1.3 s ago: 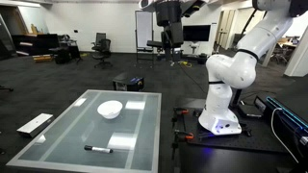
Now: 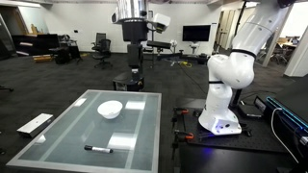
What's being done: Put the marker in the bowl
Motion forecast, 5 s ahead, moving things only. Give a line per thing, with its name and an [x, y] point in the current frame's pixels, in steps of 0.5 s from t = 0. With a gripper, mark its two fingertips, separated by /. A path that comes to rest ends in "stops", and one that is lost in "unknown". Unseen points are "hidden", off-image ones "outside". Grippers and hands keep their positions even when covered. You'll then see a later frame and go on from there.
gripper: [139, 74]/[136, 80] [121, 99]/[111, 111] [116, 113]/[105, 128] [114, 121]/[103, 137] [112, 122]/[101, 137] [105, 130]/[93, 146] [99, 137]/[87, 153] [97, 142]/[85, 157] [93, 149]/[88, 155] [91, 150]/[89, 154] [91, 142]/[88, 145]

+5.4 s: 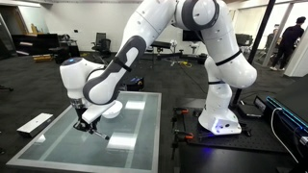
black and white marker: [98, 134] [105, 124] [109, 116] [114, 109] [116, 107] [116, 104] [116, 99] [115, 99] [113, 103] [113, 106] [113, 106]
gripper: [94, 130]/[91, 133] [103, 120]/[100, 122] [108, 112]/[105, 113] [115, 103]/[112, 104] [118, 101]/[115, 102] [118, 99]/[115, 100] [119, 92]/[116, 92] [117, 93]/[114, 93] [115, 96]/[110, 96] [117, 94]/[105, 94] [116, 85]/[103, 83]

